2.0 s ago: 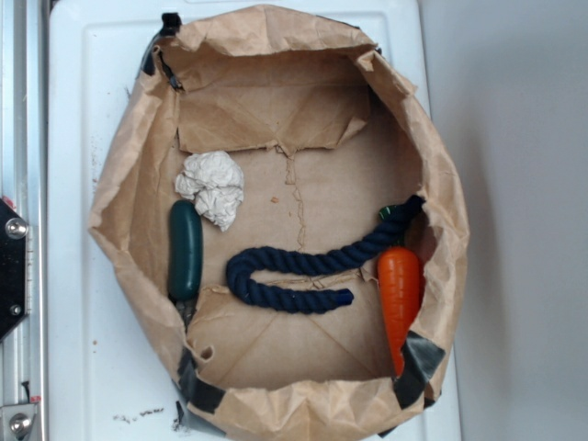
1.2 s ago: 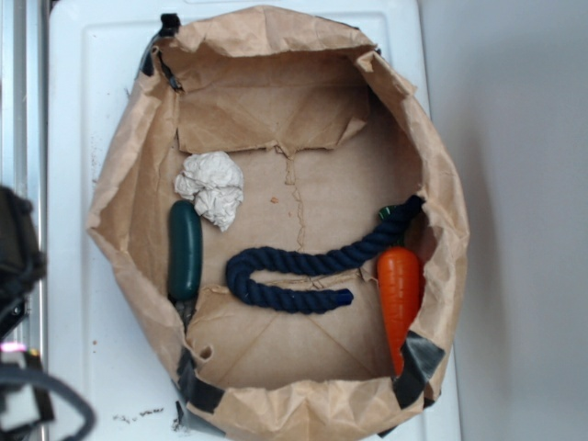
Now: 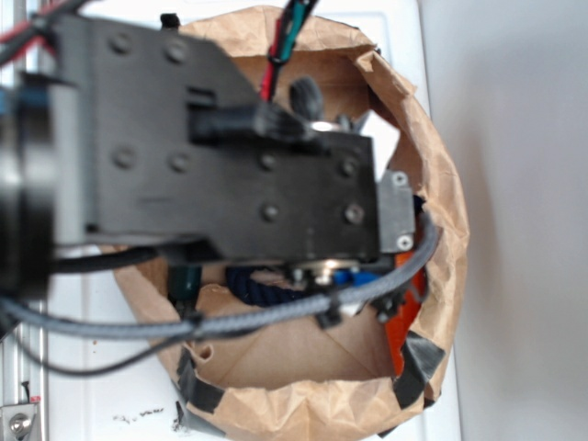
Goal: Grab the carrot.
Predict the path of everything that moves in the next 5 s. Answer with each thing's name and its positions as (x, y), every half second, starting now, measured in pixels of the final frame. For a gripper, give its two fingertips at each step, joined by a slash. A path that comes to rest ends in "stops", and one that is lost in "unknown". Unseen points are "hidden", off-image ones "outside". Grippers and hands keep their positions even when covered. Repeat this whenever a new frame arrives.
dark blue rope: (314, 265) (314, 265) (314, 265) (314, 265) (314, 265) (314, 265) (314, 264) (313, 261) (311, 258) (308, 255) (305, 253)
black robot gripper: (271, 241)/(372, 257) (274, 242)/(374, 258) (242, 250)/(340, 261) (281, 260)/(374, 271) (315, 265)/(409, 279) (324, 271)/(415, 285) (332, 270)/(421, 284) (335, 269)/(422, 283) (343, 267)/(426, 284) (350, 266)/(428, 281) (354, 265)/(427, 276)

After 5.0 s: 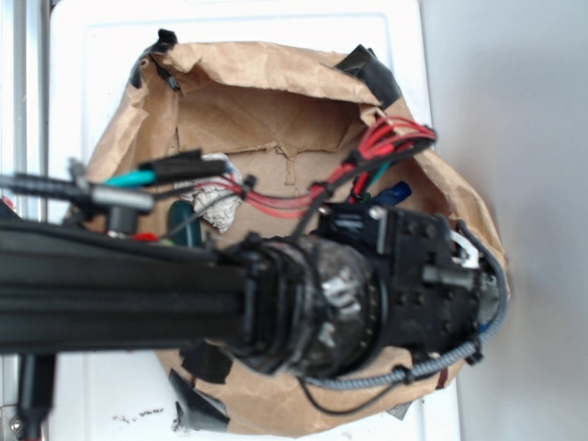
dark blue rope: (305, 253) (304, 248) (302, 244) (302, 244) (302, 243) hidden hidden (295, 230) (292, 228) hidden hidden
black robot gripper: (354, 265)/(427, 276) (323, 256)/(409, 264) (303, 253)/(400, 259) (322, 253)/(415, 261) (338, 253)/(424, 265) (334, 251)/(419, 260) (331, 250)/(413, 255) (323, 248)/(408, 253) (320, 248)/(404, 253) (338, 252)/(406, 250) (351, 255)/(399, 248)

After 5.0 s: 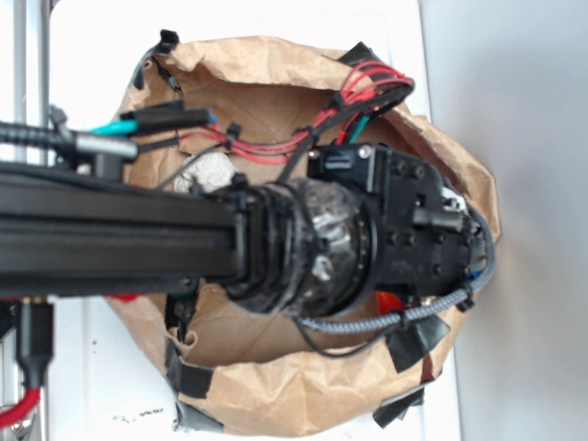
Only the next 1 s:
orange toy carrot: (382, 278) (352, 281) (322, 266)
black robot gripper: (351, 255)/(399, 248) (322, 253)/(372, 245) (294, 232)/(351, 230)

